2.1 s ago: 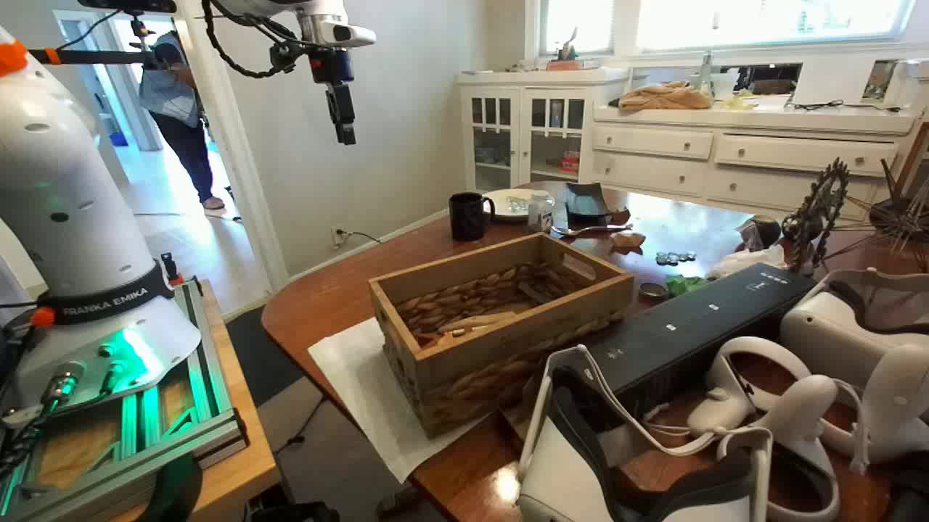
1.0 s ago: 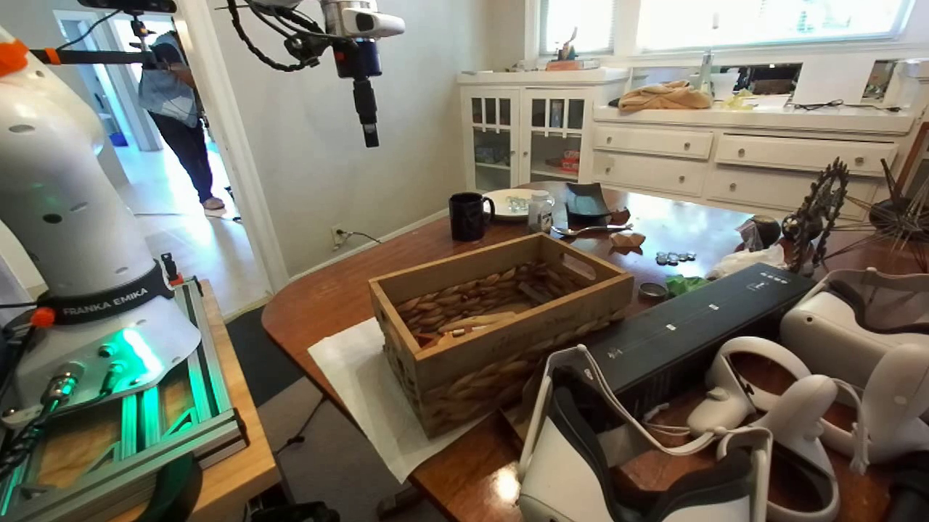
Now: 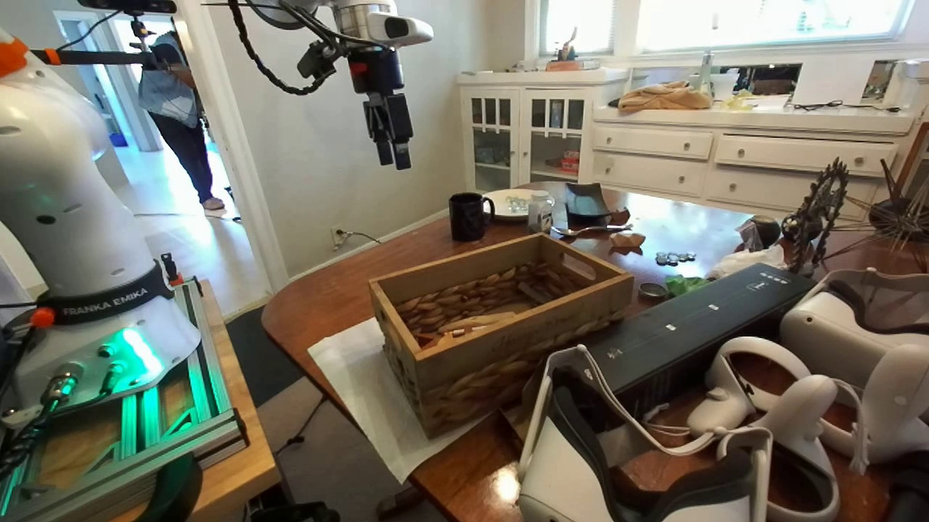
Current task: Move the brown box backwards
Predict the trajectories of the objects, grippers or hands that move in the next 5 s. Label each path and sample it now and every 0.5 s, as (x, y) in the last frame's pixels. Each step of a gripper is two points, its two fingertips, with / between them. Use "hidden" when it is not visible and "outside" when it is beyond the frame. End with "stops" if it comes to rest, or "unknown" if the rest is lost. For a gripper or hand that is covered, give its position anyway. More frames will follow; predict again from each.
brown woven wooden box: (501, 329) (501, 329) (501, 329) (501, 328) (500, 325) (500, 321) (500, 279) (494, 238) (501, 218) (524, 198) (573, 164)
white VR headset: (631, 461) (631, 461) (631, 461) (633, 462) (643, 470) (652, 477) (658, 482) stops
gripper: (404, 168)/(388, 165) (435, 212)/(413, 208) (473, 250)/(444, 242) (489, 268)/(464, 256) (481, 270)/(472, 264) (480, 267)/(477, 265) (483, 229)/(478, 228) (460, 181)/(453, 183) (456, 188)/(448, 189) (471, 180)/(463, 181) (507, 122)/(498, 125)

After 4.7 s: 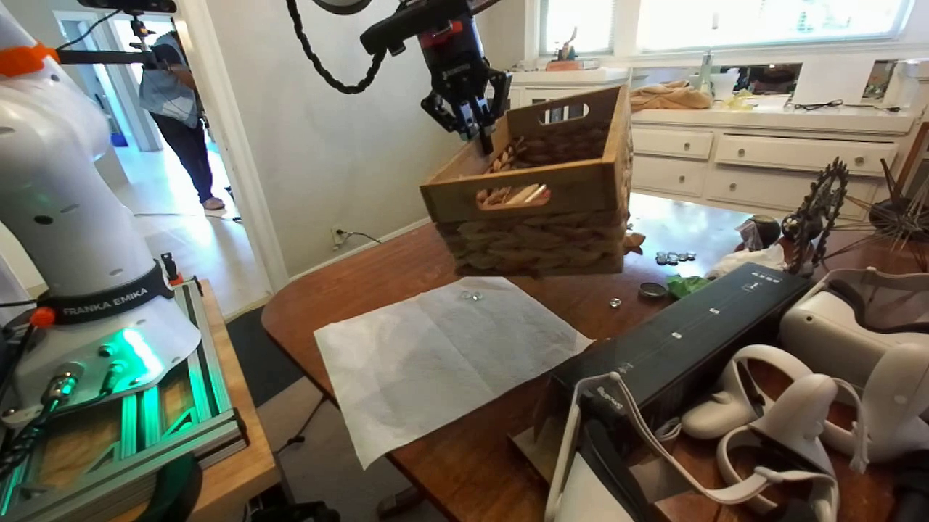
brown woven wooden box: (534, 188) (607, 142) (651, 128) (672, 135) (658, 138) (645, 140) (641, 160) (640, 181) (644, 207) (656, 225) (677, 220)
long black carton: (671, 358) (671, 358) (671, 358) (671, 358) (671, 358) (671, 358) (671, 358) (671, 358) (670, 359) (670, 367) (675, 387)
white VR headset: (862, 328) (862, 328) (862, 328) (862, 328) (862, 328) (862, 328) (862, 328) (862, 328) (863, 328) (871, 333) (891, 349)
white VR controller: (745, 391) (745, 391) (745, 391) (745, 391) (745, 391) (745, 391) (745, 391) (745, 391) (745, 391) (750, 396) (775, 419)
white VR controller: (784, 444) (784, 444) (784, 444) (784, 444) (784, 444) (784, 444) (784, 444) (784, 444) (784, 444) (791, 449) (820, 468)
green wrapper: (688, 289) (688, 289) (688, 289) (688, 289) (688, 289) (688, 289) (688, 289) (688, 289) (688, 290) (690, 300) (691, 318)
gripper: (490, 153)/(481, 155) (519, 106)/(509, 110) (582, 111)/(573, 114) (577, 118)/(568, 121) (572, 124)/(566, 126) (596, 132)/(591, 135) (606, 145)/(600, 148) (594, 168)/(589, 171) (596, 190)/(590, 191) (601, 206)/(594, 207) (611, 220)/(603, 221)

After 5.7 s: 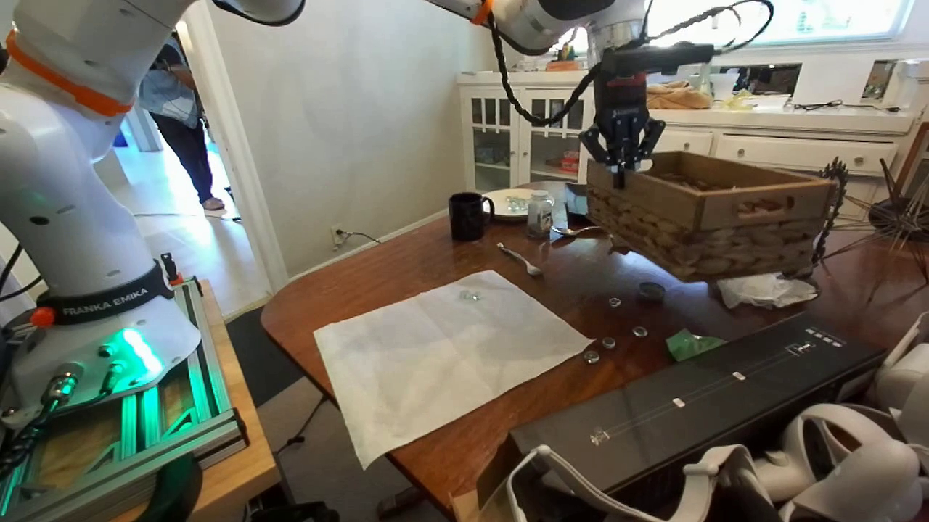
brown woven wooden box: (707, 213) (721, 138) (729, 133) (735, 162) (740, 183) (732, 200) (718, 204) (704, 202) (692, 202) (675, 206) (660, 207)
gripper: (629, 187)/(621, 188) (644, 127)/(637, 129) (648, 133)/(640, 134) (650, 164)/(642, 165) (655, 189)/(647, 191) (650, 195)/(642, 197) (638, 209)/(631, 210) (640, 205)/(635, 208) (634, 203)/(629, 206) (625, 202)/(620, 205) (610, 201)/(605, 204)

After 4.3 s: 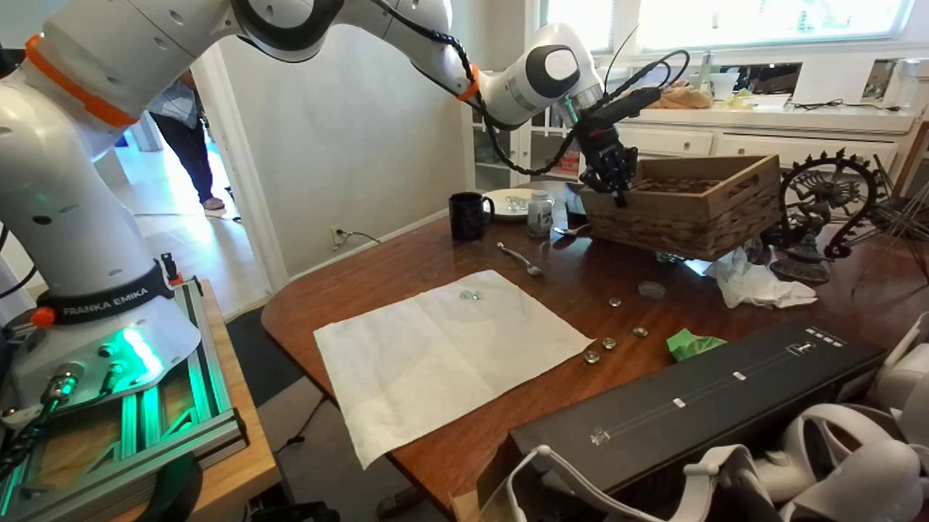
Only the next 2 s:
brown woven wooden box: (682, 206) (662, 206) (658, 211) (655, 217) (653, 222)
gripper: (629, 203)/(624, 206) (614, 200)/(609, 203) (607, 207)/(602, 209) (607, 212)/(602, 215) (618, 204)/(596, 213)

